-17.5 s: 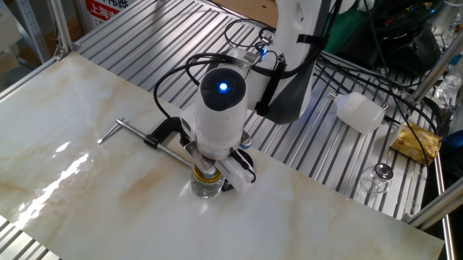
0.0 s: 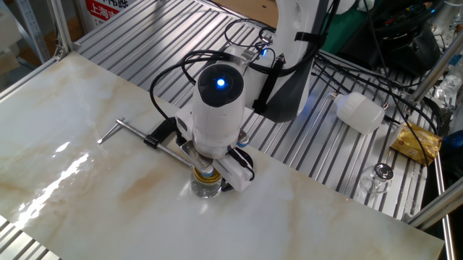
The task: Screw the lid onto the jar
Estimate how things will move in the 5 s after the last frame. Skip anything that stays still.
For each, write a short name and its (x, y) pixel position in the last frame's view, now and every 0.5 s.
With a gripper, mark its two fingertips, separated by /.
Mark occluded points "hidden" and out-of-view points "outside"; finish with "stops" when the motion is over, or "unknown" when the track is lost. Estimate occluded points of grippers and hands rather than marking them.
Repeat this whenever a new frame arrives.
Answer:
gripper: (200, 161)/(223, 184) (189, 164)/(215, 186) (173, 170)/(204, 190) (172, 176)/(205, 194) (180, 170)/(211, 188) (185, 167)/(215, 184) (190, 165)/(220, 181) (194, 163)/(224, 178) stops

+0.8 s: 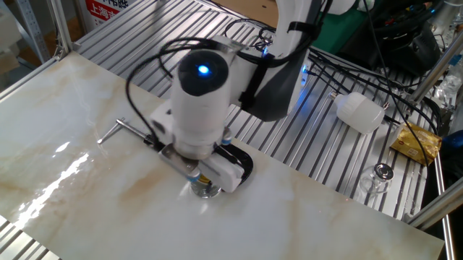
gripper: (182, 167)/(210, 188) (169, 175)/(202, 193) (177, 175)/(209, 193) (182, 167)/(213, 184) (187, 167)/(217, 183) (194, 164)/(223, 180) stops

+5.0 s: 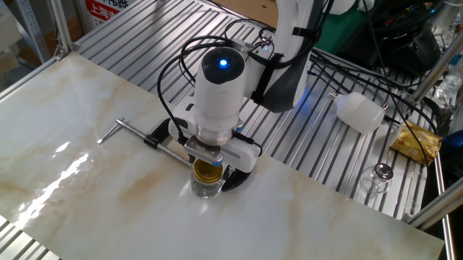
gripper: (195, 163)/(224, 177) (193, 164)/(223, 178) (193, 164)/(222, 178) (193, 164)/(222, 178) (193, 164)/(222, 178) (193, 164)/(222, 178) (197, 165)/(218, 176) (198, 163)/(218, 178) (200, 161)/(216, 179) (203, 160)/(215, 179) (207, 158)/(215, 179)

